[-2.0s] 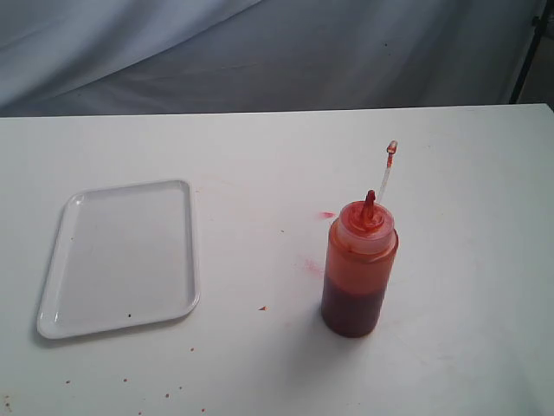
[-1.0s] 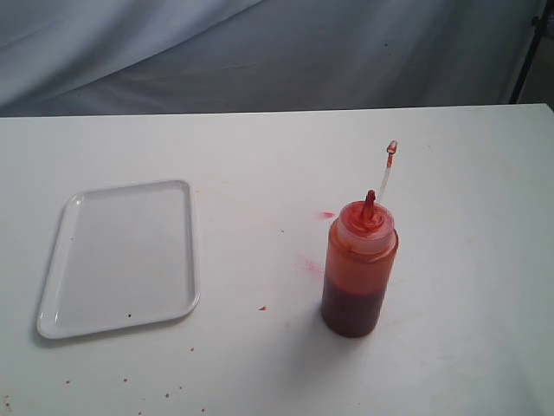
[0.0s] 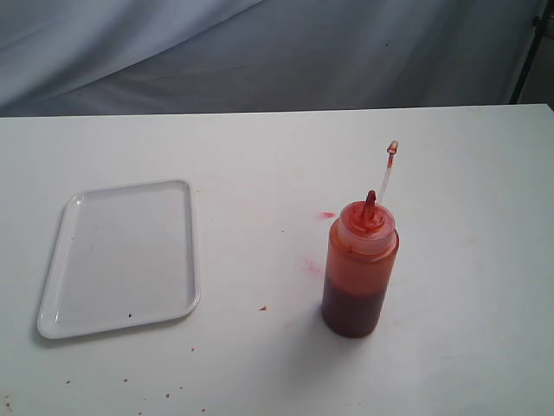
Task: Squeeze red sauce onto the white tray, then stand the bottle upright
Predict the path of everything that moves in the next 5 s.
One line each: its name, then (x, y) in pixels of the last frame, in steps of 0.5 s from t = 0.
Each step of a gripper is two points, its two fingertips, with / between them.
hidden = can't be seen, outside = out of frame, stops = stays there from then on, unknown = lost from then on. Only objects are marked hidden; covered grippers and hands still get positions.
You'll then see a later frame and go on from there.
robot's right gripper: outside outside outside (442, 238)/(442, 238) (396, 316)/(432, 299) (366, 385)/(418, 322) (350, 383)/(398, 318) (355, 373)/(402, 307) (339, 354)/(386, 280) (358, 324)/(418, 262) (337, 312)/(405, 257)

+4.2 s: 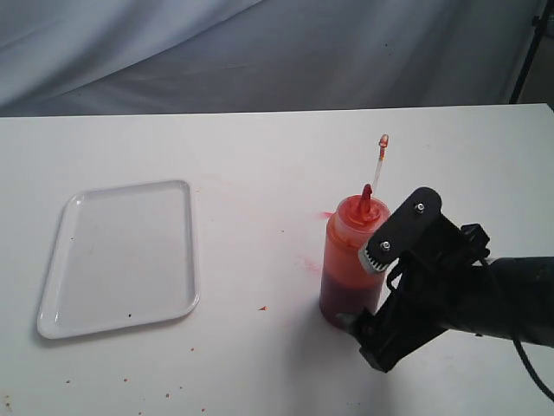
robot's right gripper: (339, 323)/(394, 254) (375, 328)/(440, 270) (341, 325)/(409, 275) (344, 332)/(413, 284) (348, 338)/(413, 277) (335, 339)/(397, 284) (321, 321)/(382, 267) (326, 313)/(390, 266) (326, 324)/(380, 262) (328, 328)/(379, 261) (330, 327)/(385, 274)

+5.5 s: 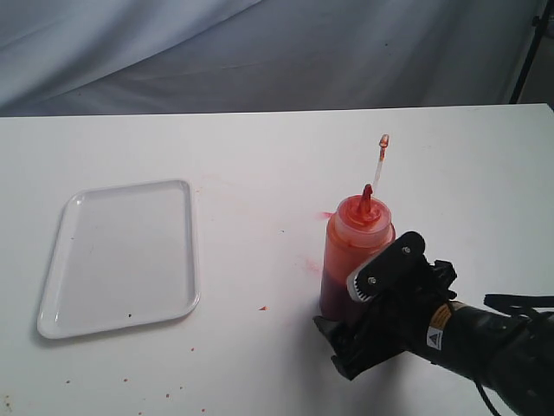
red sauce squeeze bottle: (357, 263) (347, 250) (344, 246) (349, 258) (354, 269) (358, 275) stops
robot's right gripper: (320, 323)/(373, 272) (304, 300)/(355, 250) (313, 307)/(352, 266) (317, 306)/(349, 271) (344, 332)/(375, 290) (352, 344)/(383, 300) (341, 331)/(381, 279) (362, 327)/(412, 279) (364, 311)/(418, 266) (361, 297)/(417, 254) (340, 294)/(392, 247)

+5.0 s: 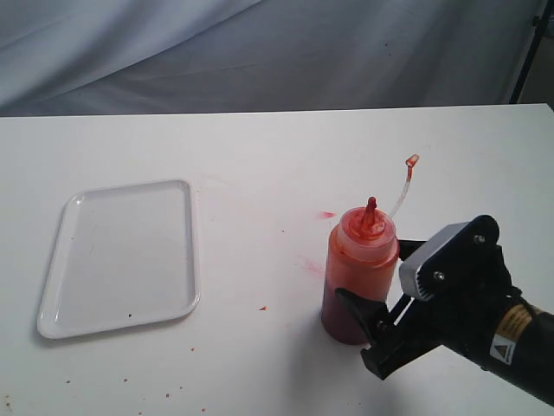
red sauce squeeze bottle: (359, 276) (359, 276) (359, 276) (356, 269) (353, 263) (358, 256) (335, 206) (288, 128) (162, 127) (113, 163) (145, 163)
robot's right gripper: (340, 294)/(392, 247) (338, 289)/(388, 239) (336, 303)/(383, 251) (316, 275)/(363, 227) (310, 270)/(353, 229) (322, 258)/(368, 224) (304, 205)/(350, 159) (241, 154)/(275, 88) (143, 167)/(155, 98) (111, 198)/(98, 138) (146, 180)/(106, 138)

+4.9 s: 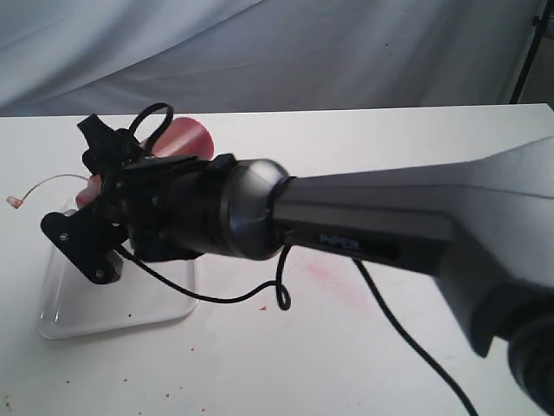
red sauce squeeze bottle: (147, 166) (135, 149) (151, 140) (147, 146) (138, 152) (136, 153) (131, 152) (104, 165) (104, 165) (104, 165) (109, 162)
robot's left gripper: outside outside outside outside outside outside outside (41, 52)/(66, 56) (33, 44)/(95, 57) (48, 82)/(106, 91) (91, 125)/(139, 131)
robot's right gripper: (147, 197)/(109, 153) (142, 171)/(89, 142) (156, 162)/(105, 131) (149, 168)/(101, 132) (138, 175)/(89, 141) (137, 176)/(87, 143) (144, 169)/(89, 140) (115, 187)/(53, 162) (115, 187)/(53, 162) (115, 187)/(53, 162) (121, 183)/(61, 158)

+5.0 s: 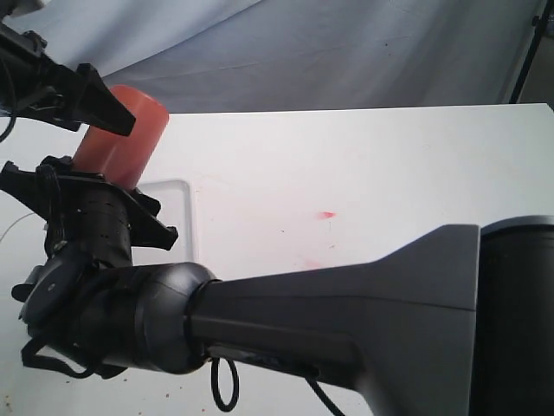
red sauce squeeze bottle: (109, 162) (124, 156) (127, 158) (130, 160) (132, 161) (132, 160) (132, 161) (132, 162) (130, 163) (132, 161) (136, 157)
robot's left gripper: (91, 125)/(139, 131) (125, 114)/(163, 116) (127, 109)/(165, 110) (148, 116)/(174, 115) (148, 116)/(174, 115) (147, 115)/(173, 115) (145, 119)/(173, 118) (145, 120)/(173, 118) (141, 123)/(170, 121) (142, 122)/(170, 121) (133, 124)/(173, 128)
robot's right gripper: (121, 183)/(61, 158) (132, 176)/(75, 150) (135, 177)/(79, 150) (138, 178)/(83, 152) (138, 178)/(83, 152) (142, 175)/(87, 148) (142, 175)/(87, 149) (142, 176)/(87, 150) (141, 177)/(87, 151) (141, 177)/(87, 151) (146, 173)/(92, 147)

